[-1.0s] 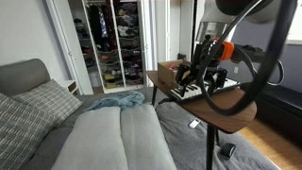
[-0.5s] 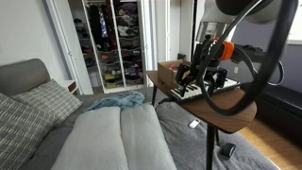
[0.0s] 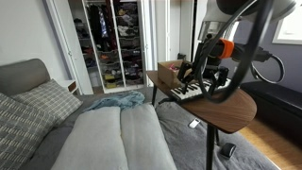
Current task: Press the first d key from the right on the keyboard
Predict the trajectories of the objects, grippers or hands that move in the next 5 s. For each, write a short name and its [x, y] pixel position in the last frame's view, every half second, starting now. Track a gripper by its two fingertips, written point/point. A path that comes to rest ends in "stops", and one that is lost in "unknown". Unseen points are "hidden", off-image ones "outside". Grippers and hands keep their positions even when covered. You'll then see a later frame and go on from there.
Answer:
gripper: [208, 96]/[185, 93] [216, 82]/[195, 79] [224, 73]/[205, 72] [224, 73]/[205, 72] [228, 76]/[211, 78] [228, 80]/[217, 81] [222, 82]/[220, 83] [220, 84]/[220, 84] [219, 85]/[219, 85] stops

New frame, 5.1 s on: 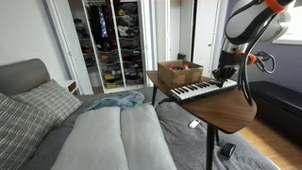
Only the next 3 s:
gripper: [219, 87]/[219, 87] [219, 87]/[219, 87] [219, 85]/[218, 85] [219, 77]/[219, 77] [222, 69]/[216, 70] [227, 63]/[214, 66] [228, 61]/[214, 64]

